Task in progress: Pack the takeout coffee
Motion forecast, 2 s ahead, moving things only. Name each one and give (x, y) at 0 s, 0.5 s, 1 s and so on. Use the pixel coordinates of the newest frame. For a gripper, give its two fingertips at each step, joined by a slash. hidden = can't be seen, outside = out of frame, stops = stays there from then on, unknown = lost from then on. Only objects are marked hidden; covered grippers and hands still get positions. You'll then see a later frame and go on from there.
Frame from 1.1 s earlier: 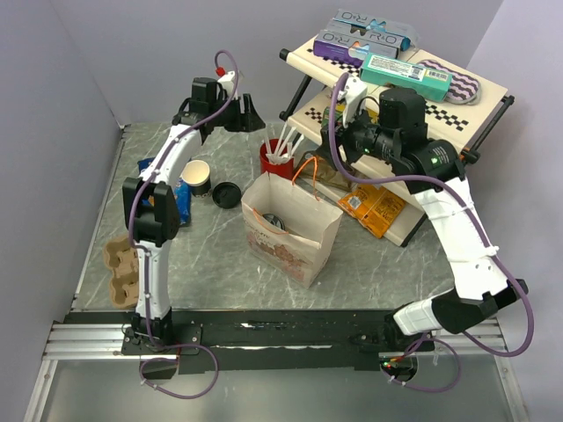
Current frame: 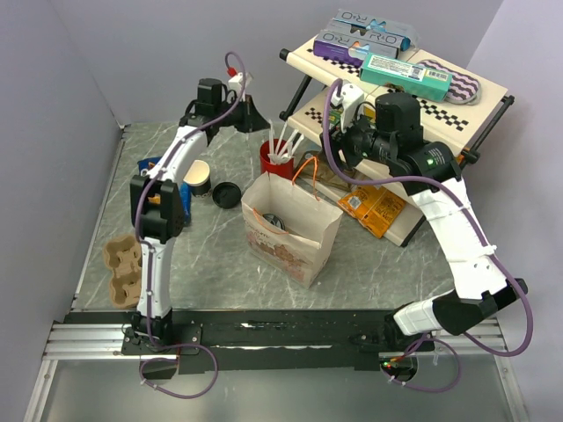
white wrapped straw: (272, 147) (258, 116) (247, 153) (260, 162) (283, 190)
robot's left gripper: (270, 126)/(270, 126) (250, 82)/(250, 82) (245, 124)/(245, 124) (279, 132)/(279, 132) (283, 122)/(285, 130)
robot's right gripper: (319, 155)/(338, 138) (325, 153)/(344, 137) (329, 150)/(349, 135) (331, 154)/(352, 139) (332, 154)/(354, 138)

